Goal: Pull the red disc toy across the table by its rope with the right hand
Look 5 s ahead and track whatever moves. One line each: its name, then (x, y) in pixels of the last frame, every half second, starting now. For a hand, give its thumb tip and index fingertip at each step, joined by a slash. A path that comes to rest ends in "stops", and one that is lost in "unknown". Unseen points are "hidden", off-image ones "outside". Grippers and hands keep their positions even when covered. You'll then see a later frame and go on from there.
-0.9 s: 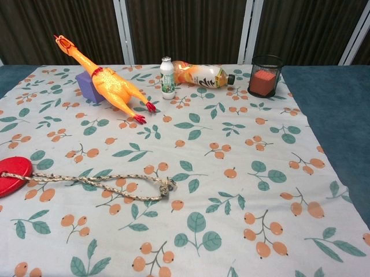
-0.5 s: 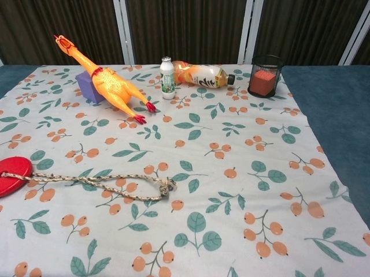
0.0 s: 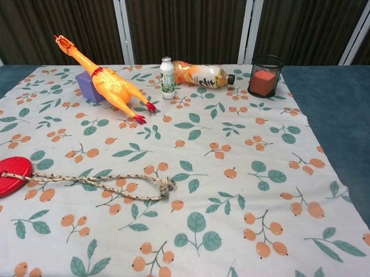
red disc toy with rope: (8, 177) (8, 177) (8, 177) (8, 177) (8, 177) (25, 178) (59, 182) (127, 182) (249, 171) (280, 167) (280, 167)
five-fingered robot hand: outside (275, 168)/(217, 103) (210, 206)/(147, 153) (209, 222)/(148, 174) (212, 228)/(153, 181) (220, 224)/(191, 200) (231, 188)/(232, 177) (264, 147)/(272, 140) outside outside (321, 91)/(334, 81)

